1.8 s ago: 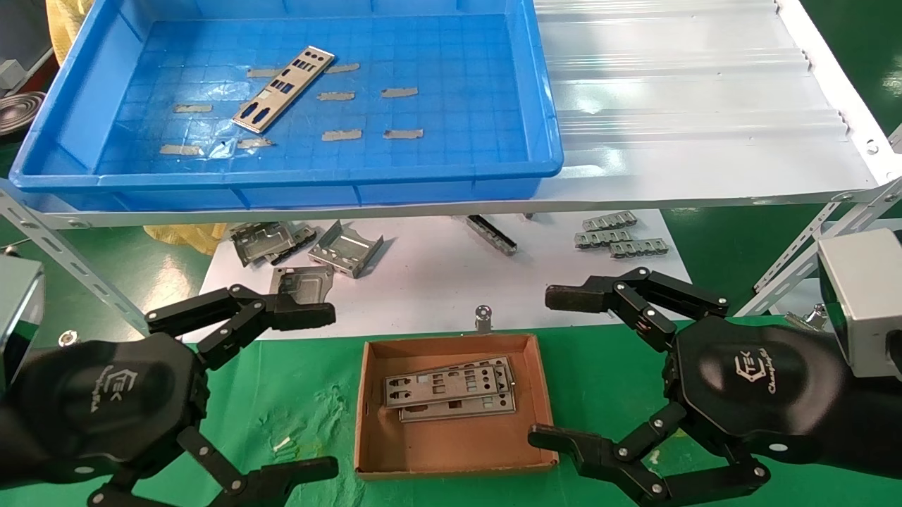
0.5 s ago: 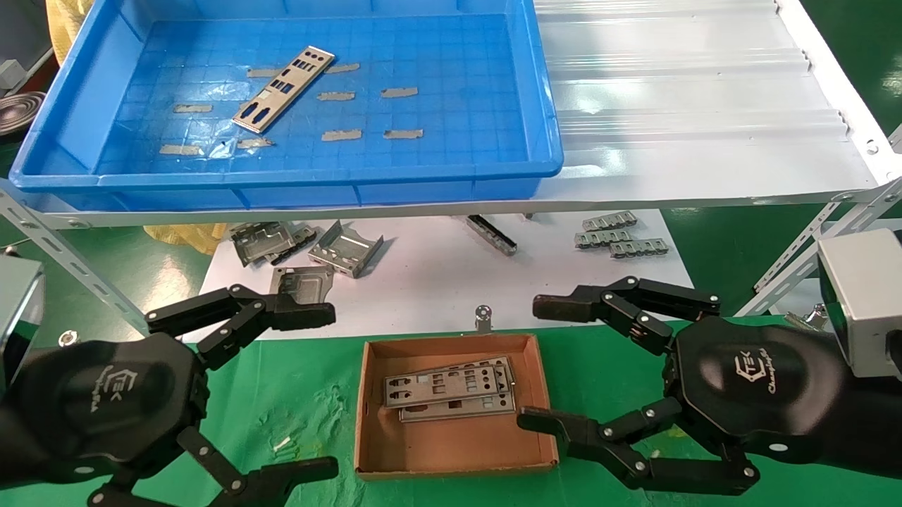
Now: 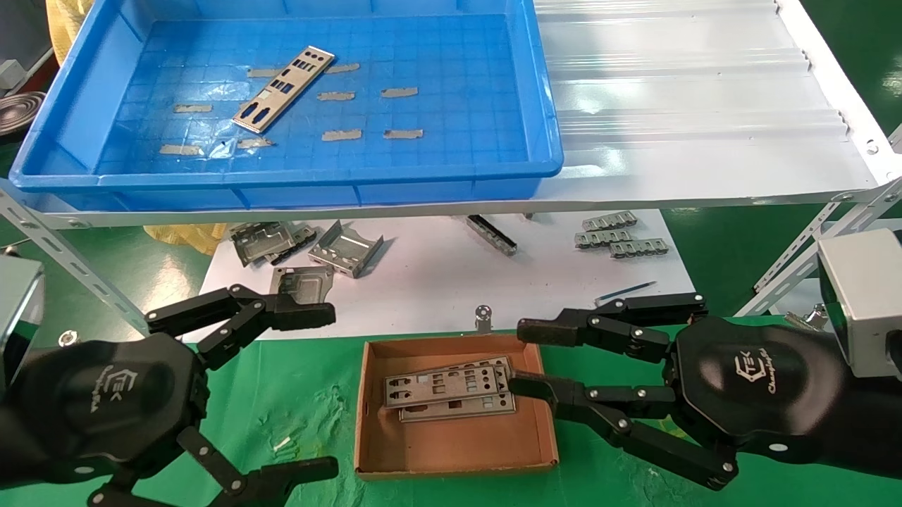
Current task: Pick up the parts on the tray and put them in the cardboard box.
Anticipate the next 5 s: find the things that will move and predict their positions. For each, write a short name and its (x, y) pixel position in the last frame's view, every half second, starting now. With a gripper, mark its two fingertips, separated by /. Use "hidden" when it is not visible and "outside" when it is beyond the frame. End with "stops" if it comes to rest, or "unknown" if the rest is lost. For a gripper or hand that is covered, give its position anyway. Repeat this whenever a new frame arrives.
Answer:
metal I/O shield plate: (283, 89) (283, 89) (283, 89) (283, 89) (283, 89) (285, 90) (288, 83) (308, 71) (377, 168) (420, 311) (435, 386)
robot's left gripper: (326, 453)/(325, 330) (348, 290)/(330, 200) (367, 71)/(326, 21) (328, 68)/(282, 37) (323, 77)/(276, 49) (323, 84)/(283, 59) (322, 80)/(297, 65) (343, 29)/(327, 14) (401, 130)/(393, 106) (443, 316)/(442, 290) (468, 389)/(466, 366)
robot's right gripper: (517, 391)/(522, 329) (513, 367)/(515, 349) (514, 361)/(514, 354) (514, 362)/(514, 354) (514, 375)/(517, 341) (522, 407)/(528, 317) (534, 432)/(541, 302) (538, 438)/(545, 298) stops

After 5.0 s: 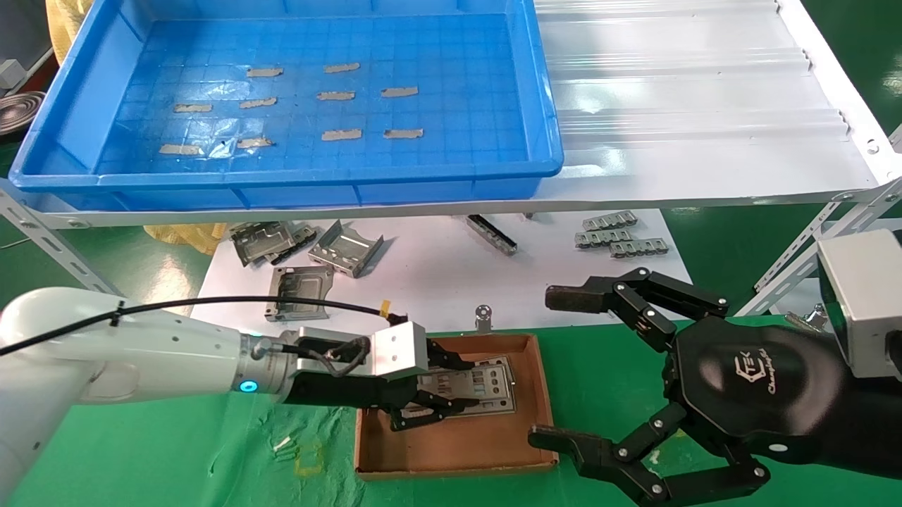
metal I/O shield plate: (435, 386) (440, 387) (445, 407) (455, 422) stops
robot's left gripper: (468, 389)/(466, 366) (465, 395)/(463, 369) (461, 402)/(458, 357) (457, 427)/(450, 358) (451, 424)/(443, 351) (425, 404)/(415, 328) (392, 395)/(381, 312) (356, 410)/(349, 311) (326, 453)/(326, 330) stops

